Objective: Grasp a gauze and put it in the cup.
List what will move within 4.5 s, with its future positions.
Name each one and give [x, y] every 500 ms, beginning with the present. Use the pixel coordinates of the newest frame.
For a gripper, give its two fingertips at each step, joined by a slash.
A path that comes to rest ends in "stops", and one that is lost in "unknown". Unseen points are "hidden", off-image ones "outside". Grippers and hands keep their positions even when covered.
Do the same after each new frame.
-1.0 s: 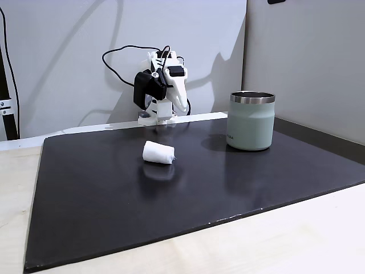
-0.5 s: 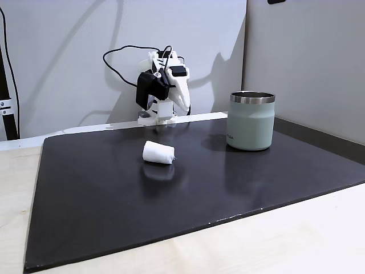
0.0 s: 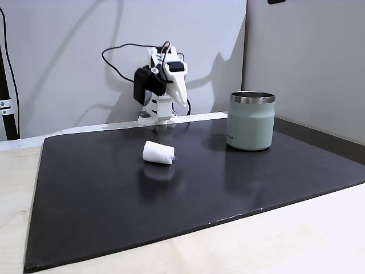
white gauze roll: [159, 152] [159, 152] [159, 152] [159, 152] [159, 152] [161, 150] [172, 104] [196, 71] [231, 57] [249, 65]
white robot gripper: [185, 106]/[183, 106] [166, 99]/[165, 98] [160, 121]/[162, 116] [155, 143]/[160, 135] [149, 164]/[157, 153] [153, 159]/[157, 151] [164, 114]/[166, 107] [190, 80]/[189, 75] [229, 66]/[223, 63] [248, 74]/[240, 71]

